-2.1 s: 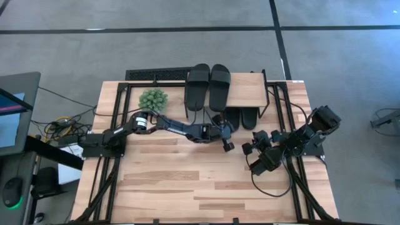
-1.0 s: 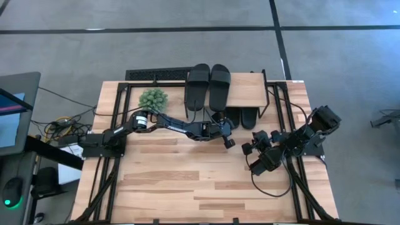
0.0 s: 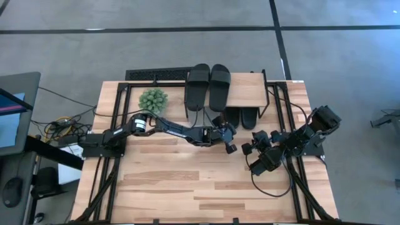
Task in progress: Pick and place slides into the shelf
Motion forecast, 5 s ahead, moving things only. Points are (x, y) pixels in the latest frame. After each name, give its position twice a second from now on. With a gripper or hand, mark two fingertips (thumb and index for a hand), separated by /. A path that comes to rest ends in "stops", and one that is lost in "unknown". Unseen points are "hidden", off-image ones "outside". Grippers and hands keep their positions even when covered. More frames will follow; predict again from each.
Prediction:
robot's left gripper: (234, 132)/(234, 132) (239, 135)/(239, 135) (233, 131)/(233, 131) (221, 131)/(221, 131) (203, 121)/(203, 121) (182, 126)/(182, 126) (164, 119)/(164, 119) (154, 117)/(154, 117) (153, 116)/(153, 116) (160, 121)/(160, 121) (156, 131)/(156, 131)
robot's right gripper: (252, 133)/(252, 133) (250, 139)/(250, 139) (253, 139)/(253, 139) (258, 131)/(258, 131) (265, 122)/(265, 122) (273, 128)/(273, 128) (284, 121)/(284, 121) (287, 117)/(287, 117) (282, 120)/(282, 120) (278, 120)/(278, 120) (277, 129)/(277, 129)

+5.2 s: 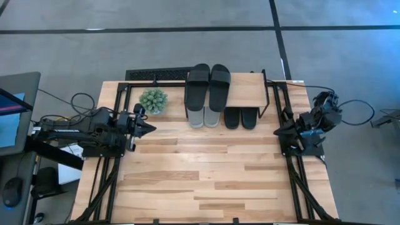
robot's left gripper: (156, 129)/(156, 129) (153, 138)/(153, 138) (155, 135)/(155, 135) (153, 137)/(153, 137) (155, 137)/(155, 137) (155, 137)/(155, 137) (153, 139)/(153, 139) (147, 138)/(147, 138) stops
robot's right gripper: (274, 133)/(274, 133) (279, 141)/(279, 141) (276, 140)/(276, 140) (273, 142)/(273, 142) (269, 142)/(269, 142) (266, 137)/(266, 137) (263, 134)/(263, 134) (258, 132)/(258, 132) (256, 131)/(256, 131) (254, 129)/(254, 129) (252, 130)/(252, 130)

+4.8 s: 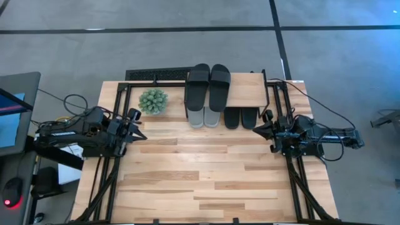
robot's left gripper: (147, 138)/(147, 138) (141, 136)/(141, 136) (138, 136)/(138, 136) (144, 136)/(144, 136) (149, 142)/(149, 142) (157, 140)/(157, 140) (158, 142)/(158, 142) (156, 146)/(156, 146) (154, 144)/(154, 144) (155, 142)/(155, 142) (156, 141)/(156, 141)

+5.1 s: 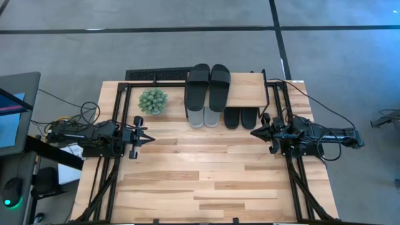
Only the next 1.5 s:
human hand: outside outside (0, 197)/(6, 194) (5, 186)/(16, 184)

